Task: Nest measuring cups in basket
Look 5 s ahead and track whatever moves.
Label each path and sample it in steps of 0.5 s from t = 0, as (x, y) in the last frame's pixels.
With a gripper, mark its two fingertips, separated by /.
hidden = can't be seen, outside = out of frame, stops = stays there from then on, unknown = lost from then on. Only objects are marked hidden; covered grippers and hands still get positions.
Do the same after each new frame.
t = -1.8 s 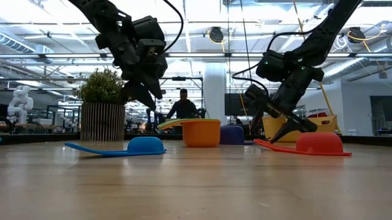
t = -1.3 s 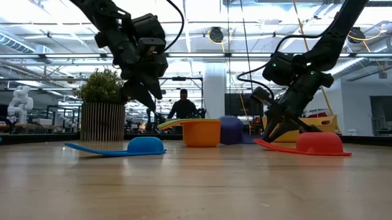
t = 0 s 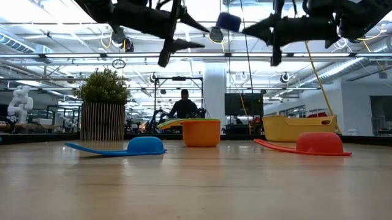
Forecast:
purple measuring cup: (233, 23) hidden hidden hidden hidden (226, 12) (203, 20) (190, 27) (193, 32) (195, 37) (194, 39)
robot's left gripper: (206, 45)/(210, 32) (212, 8)/outside outside (245, 2)/outside (247, 0)/outside (219, 27)/(220, 27) (180, 45)/(180, 45) (175, 32)/(175, 32) (181, 42)/(181, 43) stops
robot's right gripper: (243, 27)/(243, 27) outside outside outside (244, 8)/(244, 8) (240, 46)/(241, 51) (237, 35)/(238, 44) (229, 21)/(228, 29) (219, 16)/(218, 23) (216, 15)/(215, 22) (217, 26)/(217, 33)

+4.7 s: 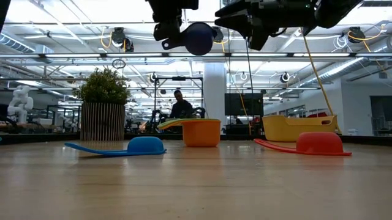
purple measuring cup: (194, 39) (194, 39) (194, 39) (192, 40) (193, 42) (200, 42) (207, 37) (209, 25) (210, 16) (212, 8) (213, 1)
robot's left gripper: (181, 45)/(181, 45) (181, 45)/(181, 45) (181, 45)/(181, 45) (180, 45)/(180, 46) (182, 45)/(182, 47) (171, 41)/(179, 43) (157, 20)/(163, 17) (150, 10)/(154, 4) outside outside (192, 0)/outside
robot's right gripper: (216, 17)/(216, 23) (217, 27)/(217, 34) (215, 32)/(215, 38) (213, 34)/(213, 35) (214, 36)/(214, 36) (220, 36)/(220, 36) (228, 32)/(228, 32) (230, 13)/(230, 13) outside stops

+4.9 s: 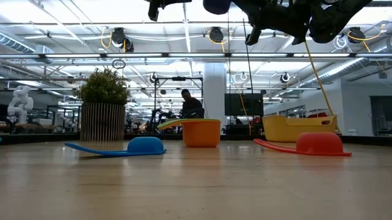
purple measuring cup: (213, 1) (213, 2) (214, 2) (208, 17) (201, 32) (199, 62) (198, 92) (198, 103) (198, 108) (198, 113) (196, 126)
robot's left gripper: (192, 1)/outside outside outside outside (188, 1)/(189, 0) (175, 33)/(175, 32) (192, 68)/(192, 66) (183, 79)/(183, 79) (187, 92)/(188, 88) (184, 107)/(193, 88) (156, 101)/(177, 82)
robot's right gripper: outside (236, 1)/(236, 1) (236, 1)/(236, 1) (238, 5)/(237, 10) (245, 6)/(241, 20) (243, 2)/(239, 16) outside/(246, 4) outside/(248, 14) (252, 2)/(248, 18) stops

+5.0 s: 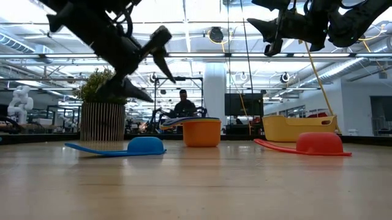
robot's left gripper: (156, 101)/(177, 82) (160, 102)/(184, 82) (155, 122)/(178, 111) (166, 135)/(189, 124) (163, 137)/(183, 129) (169, 134)/(179, 130) (159, 137)/(176, 127) (91, 141)/(107, 128) (46, 140)/(56, 132) (45, 140)/(45, 130) (47, 139)/(54, 127)
robot's right gripper: (252, 2)/(248, 18) (247, 10)/(244, 25) (247, 12)/(243, 27) (246, 15)/(242, 30) (246, 15)/(243, 31) (245, 16)/(242, 31) (245, 17)/(242, 32) (244, 23)/(242, 38) (242, 5)/(238, 21) outside outside/(251, 10)

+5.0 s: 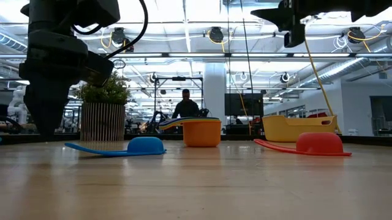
robot's left gripper: (47, 139)/(54, 127) (50, 139)/(64, 129) (67, 133)/(86, 118) (94, 120)/(115, 104) (102, 116)/(125, 97) (108, 115)/(123, 98) (104, 113)/(118, 97) (92, 113)/(108, 94) (87, 112)/(107, 92) (70, 116)/(87, 102) (75, 118)/(93, 105)
robot's right gripper: outside/(251, 10) outside/(265, 10) outside/(294, 13) outside outside/(362, 1) outside outside outside outside outside outside

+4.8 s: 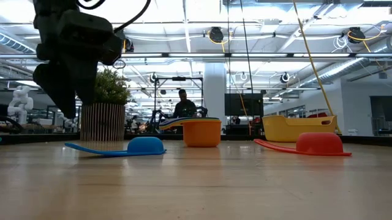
yellow measuring cup: hidden hidden (377, 141) (371, 137) (365, 139) (364, 141) (364, 141) (362, 140) (358, 140) (360, 137) (363, 130)
robot's left gripper: (73, 118)/(90, 105) (76, 118)/(93, 105) (72, 118)/(86, 105) (43, 120)/(45, 111) (34, 120)/(36, 113) (37, 120)/(47, 114) (41, 120)/(55, 113) (47, 119)/(68, 113) (52, 118)/(78, 113) (38, 118)/(69, 111) (42, 118)/(74, 105)
robot's right gripper: outside outside (391, 123)/outside outside/(379, 145) outside/(381, 119) outside outside outside outside/(386, 136) outside (388, 103)/(388, 103)

